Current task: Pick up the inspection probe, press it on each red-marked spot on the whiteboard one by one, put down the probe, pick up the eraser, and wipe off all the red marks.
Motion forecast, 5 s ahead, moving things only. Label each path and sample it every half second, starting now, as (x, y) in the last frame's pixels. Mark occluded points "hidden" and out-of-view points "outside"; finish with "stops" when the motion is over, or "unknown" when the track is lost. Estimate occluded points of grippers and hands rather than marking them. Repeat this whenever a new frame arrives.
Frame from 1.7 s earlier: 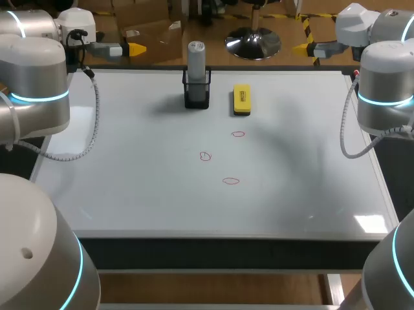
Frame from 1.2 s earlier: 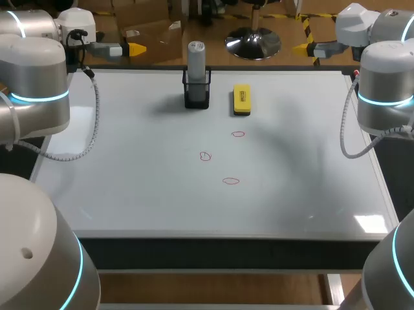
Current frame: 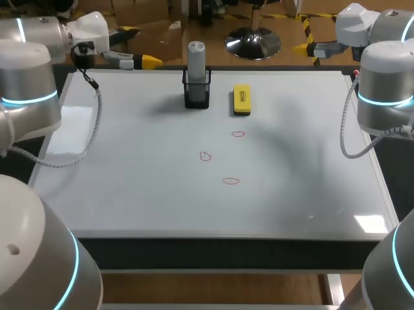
grey inspection probe: (197, 72) (197, 72) (197, 72) (197, 72) (197, 72) (197, 72) (197, 72) (197, 72) (198, 68) (197, 58) (194, 41)
robot's left gripper: (149, 44) (165, 50) (180, 52) (194, 56) (203, 55) (204, 56) (201, 58) (202, 58) (201, 55) (201, 43) (198, 24)

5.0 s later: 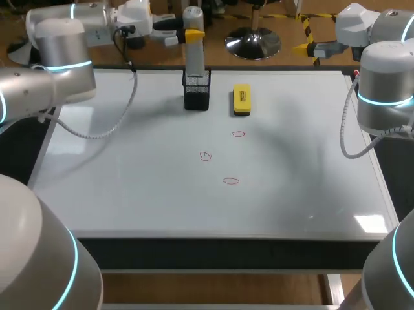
grey inspection probe: (194, 41) (173, 37) (152, 37) (131, 50) (124, 60) stops
robot's left gripper: (198, 24) (186, 13) (153, 21) (134, 33) (127, 44) stops
robot's right gripper: (314, 35) (314, 35) (314, 35) (314, 35) (314, 35) (314, 35) (311, 39) (301, 42) (278, 41) (262, 43) (260, 42)

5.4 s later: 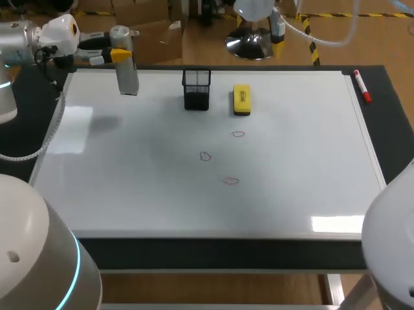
yellow whiteboard eraser: (242, 99) (242, 99) (242, 99) (242, 99) (242, 99) (242, 99) (242, 99) (248, 97) (265, 90) (290, 93) (305, 103)
robot's right gripper: (258, 43) (256, 62) (257, 75) (256, 89) (249, 98) (247, 100) (248, 100) (248, 97) (265, 87) (289, 89) (311, 104)

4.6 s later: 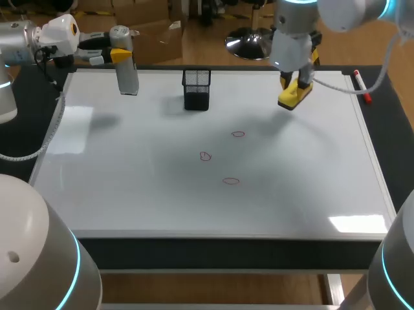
grey inspection probe: (124, 60) (124, 60) (125, 60) (127, 62) (135, 71) (155, 93) (177, 112) (193, 121) (202, 125) (206, 127) (209, 128)
yellow whiteboard eraser: (295, 94) (308, 105) (318, 113) stops
robot's left gripper: (127, 43) (127, 43) (127, 43) (127, 43) (136, 54) (156, 75) (185, 97) (198, 105) (209, 110) (214, 111) (214, 113)
robot's right gripper: (293, 91) (314, 107) (318, 111) stops

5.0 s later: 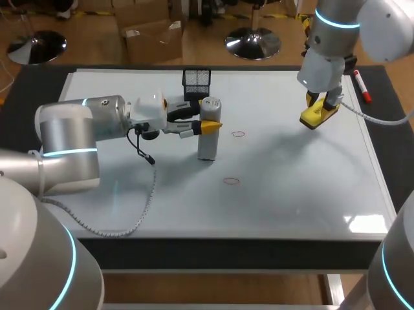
grey inspection probe: (209, 128) (208, 129) (208, 129) (207, 129) (206, 130) (206, 130) (191, 127) (161, 129) (128, 134) (102, 140) (92, 142)
robot's left gripper: (214, 113) (214, 115) (214, 115) (213, 116) (211, 116) (211, 116) (197, 112) (165, 114) (128, 118) (101, 125) (90, 125)

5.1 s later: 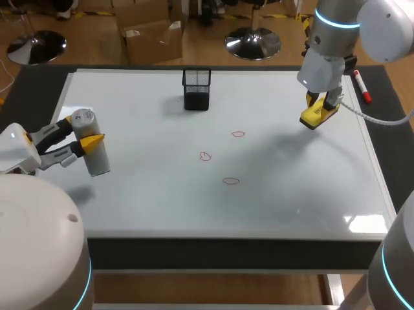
yellow whiteboard eraser: (320, 113) (313, 112) (264, 119) (231, 130) (206, 141) (196, 149) (198, 153) (206, 154) (216, 154) (236, 141) (283, 138)
robot's right gripper: (318, 111) (313, 111) (264, 118) (226, 127) (206, 140) (196, 149) (196, 153) (206, 153) (217, 152) (236, 140) (282, 136)

